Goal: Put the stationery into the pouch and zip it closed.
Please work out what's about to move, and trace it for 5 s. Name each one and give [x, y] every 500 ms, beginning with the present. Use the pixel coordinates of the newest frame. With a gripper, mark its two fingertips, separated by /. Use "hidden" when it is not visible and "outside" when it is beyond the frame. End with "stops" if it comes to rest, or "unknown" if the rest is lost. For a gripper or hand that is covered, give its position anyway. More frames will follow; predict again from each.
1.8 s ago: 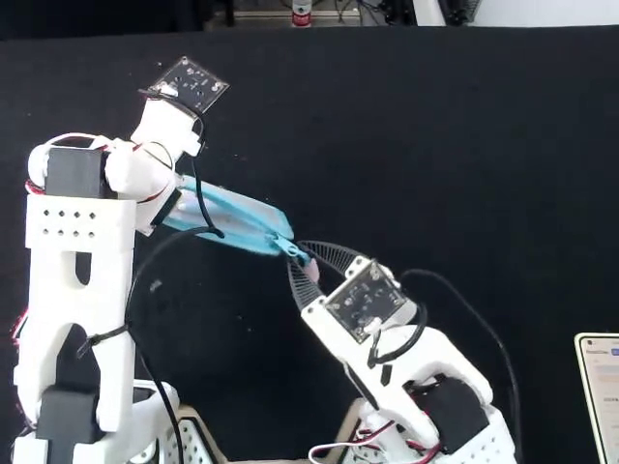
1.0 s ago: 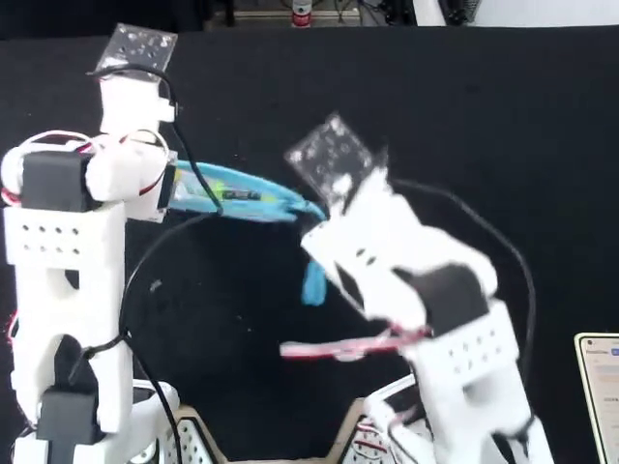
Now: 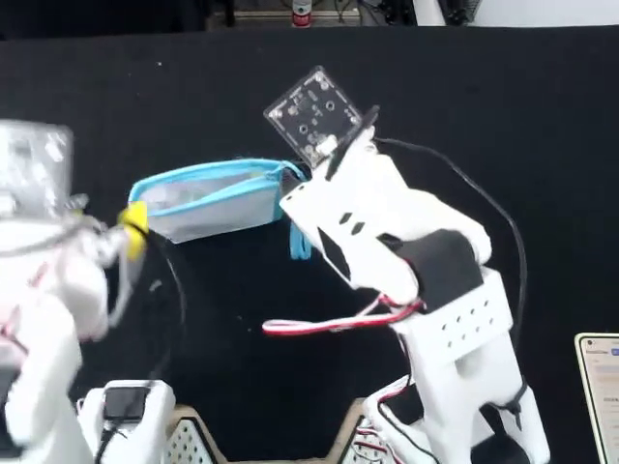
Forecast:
left gripper: [143, 202]/[85, 198] [172, 205]/[126, 196] [201, 209]/[166, 193] [189, 230]/[152, 223] [215, 263]/[165, 249] [246, 277]/[191, 252] [235, 259]/[176, 241] [197, 247]/[137, 238] [212, 249]/[152, 235] [229, 256]/[169, 238] [242, 276]/[183, 252]
right gripper: [289, 180]/[296, 174] [255, 205]/[262, 199] [221, 230]/[228, 223] [216, 220]/[222, 214] [214, 217]/[220, 211] stops

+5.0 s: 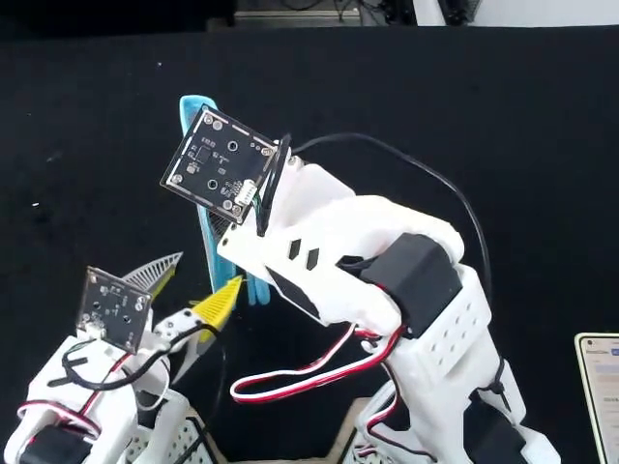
clear pouch with blue zipper: [210, 198] [196, 201] [196, 199] [196, 202] [200, 211] [205, 208] [207, 206] [206, 206] [200, 206] [189, 195] [177, 166]
left gripper: [242, 276]/[183, 252] [244, 252]/[188, 228] [215, 247]/[183, 234] [190, 248]/[179, 243] [187, 258]/[177, 252] [188, 258]/[177, 251] [189, 258]/[178, 249] [190, 257]/[179, 248] [188, 258]/[177, 250] [178, 246]/[165, 240] [169, 210]/[153, 207]
right gripper: [214, 216]/[220, 210] [212, 218]/[218, 213] [212, 223]/[218, 217] [213, 230]/[219, 225] [235, 208]/[241, 202] [263, 162]/[268, 156] [275, 135]/[281, 130] [277, 125]/[283, 120] [265, 141]/[275, 133] [276, 181]/[290, 170] [339, 222]/[348, 213]

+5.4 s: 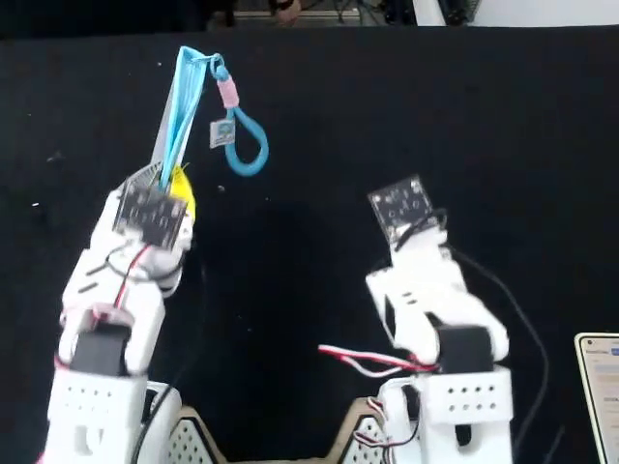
clear pouch with blue zipper: [175, 135] [222, 185] [228, 191] [249, 244] stops
left gripper: [178, 165]/[165, 161] [266, 174]/[255, 167] [282, 184]/[250, 168] [237, 196]/[204, 182] [167, 256]/[147, 246] [144, 280]/[133, 276] [138, 288]/[127, 285] [133, 293]/[123, 291] stops
right gripper: [377, 261]/[388, 256] [370, 288]/[380, 283] [370, 288]/[380, 283] [363, 291]/[373, 286] [355, 294]/[364, 289] [363, 296]/[373, 291] [374, 301]/[383, 297] [381, 301]/[391, 298] stops

